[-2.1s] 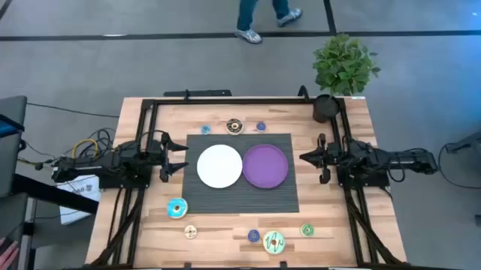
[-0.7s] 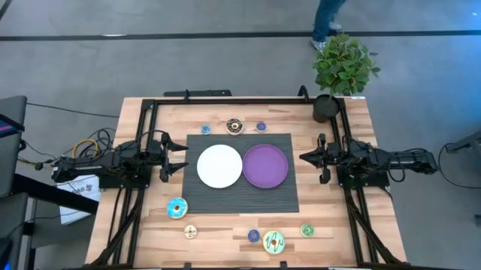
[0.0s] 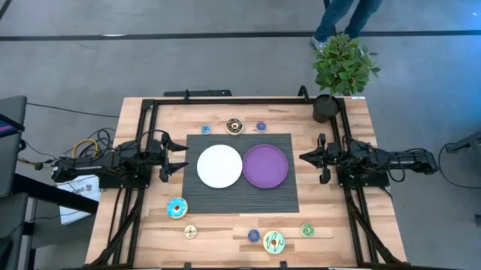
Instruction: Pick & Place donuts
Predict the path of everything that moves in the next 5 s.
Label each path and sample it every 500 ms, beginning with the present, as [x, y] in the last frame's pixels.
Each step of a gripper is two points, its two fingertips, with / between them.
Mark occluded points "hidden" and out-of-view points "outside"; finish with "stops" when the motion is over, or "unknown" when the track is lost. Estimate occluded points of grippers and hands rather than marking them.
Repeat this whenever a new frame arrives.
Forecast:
robot's left gripper: [189, 149]/[189, 163] [188, 146]/[187, 156] [182, 120]/[189, 130] [196, 107]/[207, 115] [207, 111]/[219, 118] [210, 119]/[221, 125] [199, 119]/[210, 123] [199, 122]/[210, 127] [201, 124]/[212, 129] stops

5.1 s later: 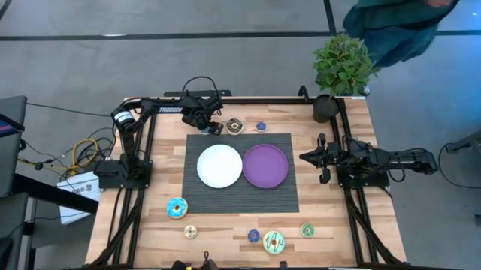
small light blue donut: [206, 130] [206, 129] [206, 127] [207, 127] hidden hidden hidden [235, 161] stops
robot's left gripper: [203, 128]/[212, 131] [203, 128]/[212, 131] [204, 125]/[213, 128] [212, 130]/[220, 135] [219, 143]/[226, 149] [227, 148]/[234, 156] [234, 158]/[240, 165] [236, 157]/[242, 165] [234, 155]/[241, 166] [229, 148]/[236, 159] [229, 141]/[235, 154]

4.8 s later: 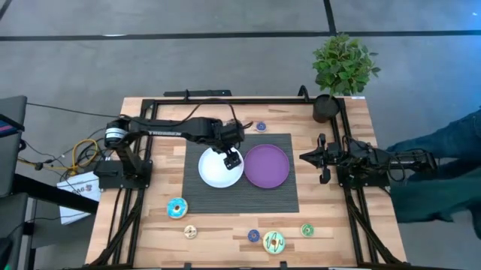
robot's left gripper: [229, 145]/[236, 157] [227, 140]/[234, 153] [232, 151]/[237, 166] [227, 164]/[232, 179] [206, 159]/[209, 172] [188, 155]/[190, 168] stops
robot's right gripper: [299, 157]/[299, 157] [299, 157]/[299, 157] [299, 157]/[299, 157] [300, 154]/[300, 154] [294, 143]/[294, 143] [266, 148]/[266, 148] [265, 157]/[265, 157] [276, 175]/[276, 175] [291, 205]/[291, 205] [281, 222]/[281, 222] [280, 229]/[280, 229]

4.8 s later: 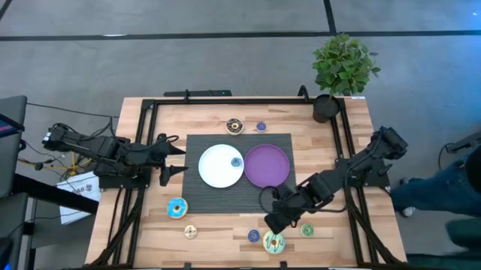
large mint green striped donut: [274, 242] [274, 242] [274, 242] [274, 242] [274, 242] [274, 242] [274, 242] [274, 242] [274, 242] [274, 241] [263, 212]
robot's right gripper: [280, 224]/[280, 224] [275, 234]/[275, 234] [273, 229]/[274, 228] [271, 233]/[276, 225] [275, 239]/[278, 228] [274, 241]/[276, 229] [274, 240]/[276, 228] [274, 243]/[275, 231] [274, 241]/[275, 232] [273, 239]/[274, 233] [263, 212]/[266, 207]

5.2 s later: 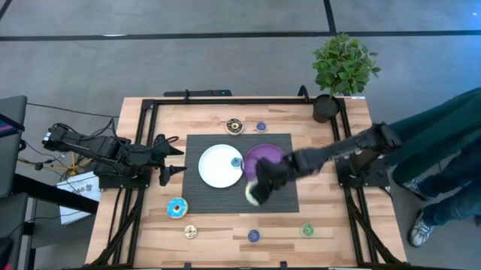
large mint green striped donut: [256, 193] [265, 155] [268, 157] stops
robot's left gripper: [185, 154]/[187, 167] [185, 153]/[188, 167] [185, 152]/[188, 166] [185, 151]/[188, 164] [185, 151]/[188, 164] [185, 151]/[188, 164] [185, 150]/[188, 164] [190, 154]/[192, 169] [201, 162]/[203, 179] [203, 198]/[204, 216] [193, 219]/[195, 236]
robot's right gripper: [257, 188]/[261, 185] [267, 156]/[271, 154] [269, 158]/[273, 155] [270, 152]/[275, 148] [271, 155]/[278, 150] [273, 156]/[280, 149] [268, 159]/[272, 152] [271, 197]/[271, 196] [275, 209]/[275, 209] [289, 192]/[289, 192] [289, 190]/[289, 190]

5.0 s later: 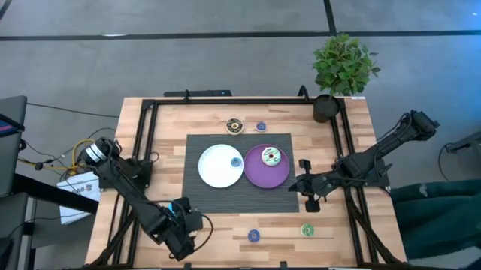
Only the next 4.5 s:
robot's left gripper: [193, 219]/[195, 236] [190, 225]/[190, 241] [194, 223]/[193, 239] [193, 222]/[192, 238] [193, 225]/[193, 241] [193, 227]/[192, 240] [194, 227]/[194, 239] [213, 202]/[214, 213] [225, 164]/[225, 175] [226, 148]/[227, 158]

